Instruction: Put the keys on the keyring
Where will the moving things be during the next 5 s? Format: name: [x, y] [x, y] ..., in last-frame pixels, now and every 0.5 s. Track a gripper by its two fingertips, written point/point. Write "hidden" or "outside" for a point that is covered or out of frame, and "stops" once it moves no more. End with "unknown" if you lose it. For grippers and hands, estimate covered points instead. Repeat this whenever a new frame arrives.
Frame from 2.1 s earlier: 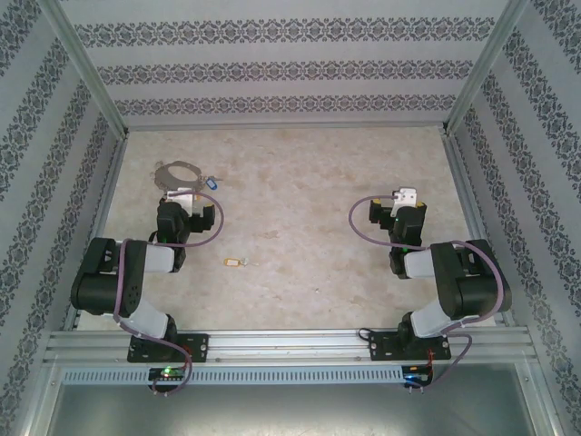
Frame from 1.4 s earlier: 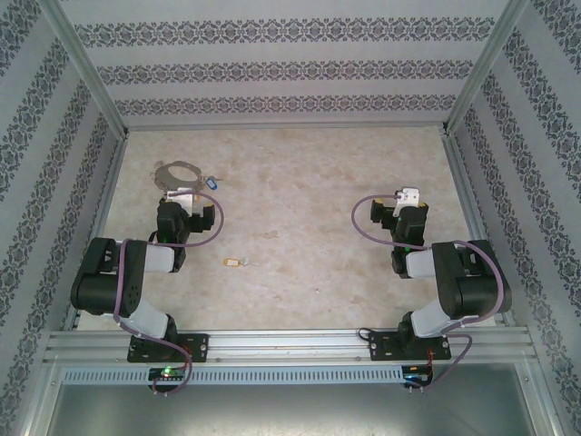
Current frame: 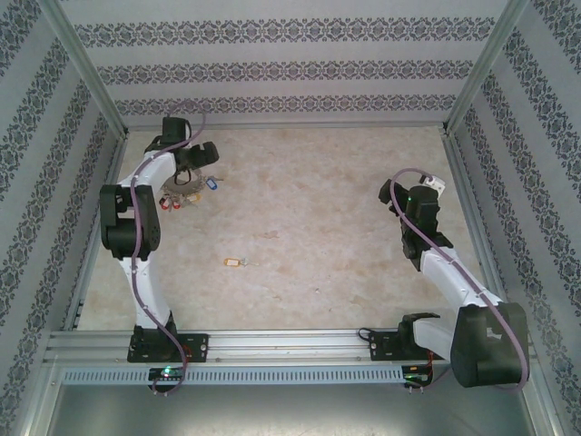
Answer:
large metal keyring with tagged keys: [181, 183] [198, 184] [248, 195] [327, 215] [330, 214] [330, 214] [330, 214] [330, 214] [324, 230] [318, 242] [318, 243]
robot's left gripper: [185, 165]/[211, 155] [194, 179]/[217, 165] [264, 187]/[287, 176] [328, 206]/[353, 200] [240, 166]/[267, 161] [197, 211]/[226, 204] [194, 230]/[223, 224] [192, 232]/[221, 226] [196, 229]/[224, 223] [187, 231]/[213, 225] [189, 230]/[218, 223]
robot's right gripper: [393, 184]/[420, 200] [390, 190]/[418, 205] [389, 192]/[418, 207] [404, 191]/[433, 208] [324, 176]/[342, 176] [317, 180]/[324, 179] [318, 187]/[327, 185] [318, 187]/[326, 185] [310, 192]/[310, 192] [281, 231]/[287, 223] [298, 235]/[301, 225]

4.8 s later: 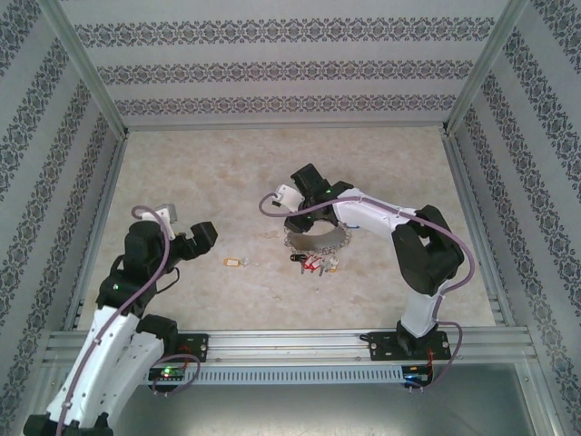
robot's left gripper: [185, 235]/[213, 227] [194, 238]/[223, 230] [197, 242]/[225, 234] stops
robot's right gripper: [290, 224]/[295, 215] [297, 234]/[298, 222] [300, 219]/[303, 206] [297, 228]/[297, 220] [288, 231]/[288, 222] [292, 235]/[291, 225] [294, 237]/[291, 227] [289, 241]/[287, 230] [288, 238]/[286, 229] [293, 237]/[291, 226] [293, 236]/[292, 227]

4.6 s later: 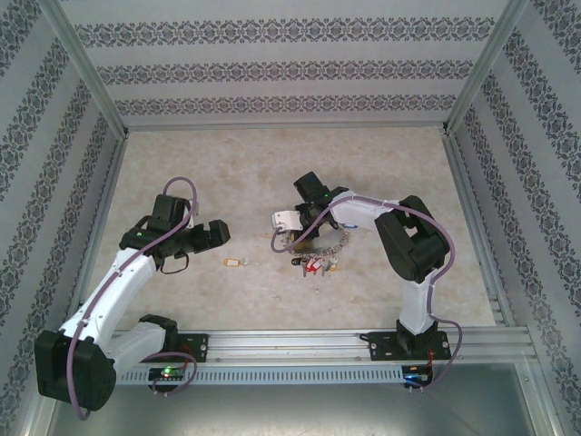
large metal keyring with tagged keys: [316, 243] [316, 243] [315, 243] [315, 243] [314, 241] [314, 240] [314, 239] [304, 230] [288, 229] [292, 232] [297, 237]
robot's left gripper: [197, 244]/[225, 235] [197, 244]/[225, 235] [197, 244]/[225, 234] [197, 244]/[226, 235] [198, 243]/[226, 234] [198, 245]/[226, 235] [190, 221]/[218, 215] [225, 185]/[249, 199] [276, 188]/[287, 211] [287, 213]/[288, 230] [287, 218]/[288, 232]
robot's right gripper: [293, 237]/[292, 226] [293, 235]/[292, 226] [293, 229]/[293, 224] [291, 230]/[291, 224] [289, 228]/[289, 223] [289, 225]/[289, 223] [292, 222]/[292, 222] [298, 210]/[298, 210] [297, 213]/[297, 213] [295, 220]/[295, 220] [293, 220]/[293, 220]

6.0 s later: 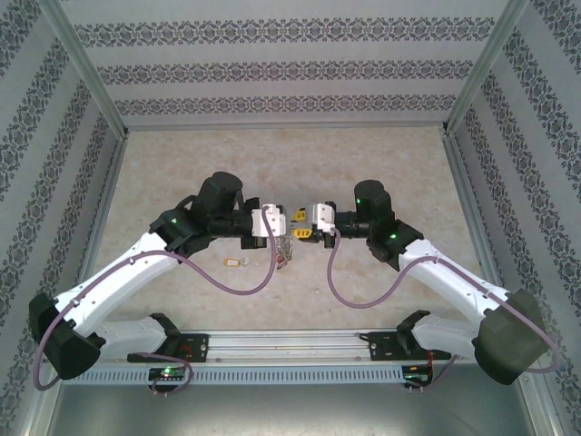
robot's left gripper: [287, 226]/[287, 227] [287, 226]/[287, 227] [286, 224]/[286, 224] [288, 220]/[288, 221] [289, 217]/[289, 218] [290, 216]/[290, 217] [292, 217]/[293, 217] [283, 212]/[285, 222] [290, 216]/[291, 228] [291, 221]/[291, 226] [291, 221]/[292, 227]
robot's right gripper: [291, 230]/[291, 221] [291, 230]/[291, 222] [292, 227]/[292, 223] [294, 224]/[295, 215] [295, 223]/[297, 215] [295, 221]/[296, 217] [293, 218]/[293, 218] [297, 220]/[297, 220] [296, 220]/[296, 220] [292, 225]/[292, 225] [292, 225]/[292, 225]

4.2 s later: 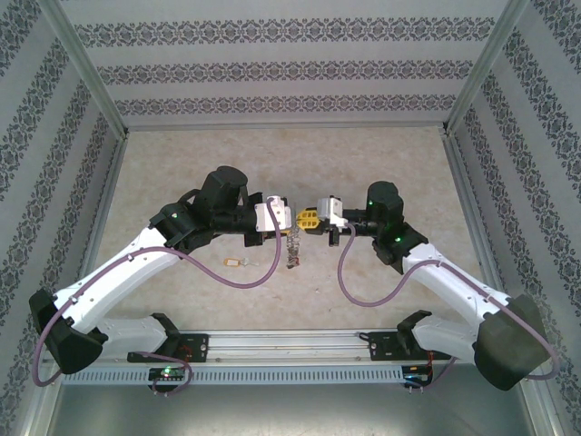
large metal keyring with tagged keys: [293, 235] [291, 236] [290, 236] [288, 237] [288, 236] [290, 239] [290, 240] [291, 244] stops
robot's left gripper: [290, 219]/[291, 227] [291, 221]/[291, 227] [292, 224]/[292, 225] [288, 221]/[288, 222] [287, 219]/[287, 220] [288, 220]/[288, 220] [290, 225]/[290, 226] [290, 228]/[290, 228] [291, 231]/[291, 232] [288, 234]/[288, 234] [289, 236]/[289, 236]
robot's right gripper: [295, 221]/[295, 221] [292, 225]/[292, 225] [291, 226]/[291, 226] [296, 224]/[297, 216] [294, 223]/[295, 215] [291, 224]/[292, 217] [292, 225]/[293, 219] [294, 225]/[295, 218] [296, 231]/[296, 225] [295, 235]/[296, 229] [296, 238]/[296, 232]

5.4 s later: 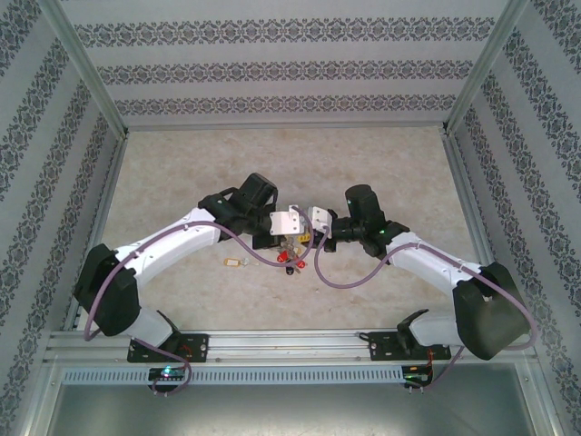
large metal keyring with tagged keys: [291, 248] [287, 247] [285, 246] [283, 245] [283, 245] [282, 244] [282, 243] [282, 243] stops
robot's left gripper: [286, 235]/[286, 236] [282, 231]/[282, 231] [281, 230]/[281, 231] [282, 229]/[282, 229] [282, 228]/[282, 229] [282, 228]/[282, 229] [281, 227]/[281, 228] [281, 227]/[281, 228] [275, 217]/[276, 223] [269, 213]/[270, 224] [275, 215]/[275, 224]
robot's right gripper: [295, 237]/[296, 231] [300, 234]/[302, 224] [286, 236]/[287, 228] [282, 234]/[282, 230] [282, 234]/[282, 230] [282, 234]/[283, 228] [283, 233]/[283, 227] [282, 231]/[283, 227] [281, 223]/[281, 223] stops

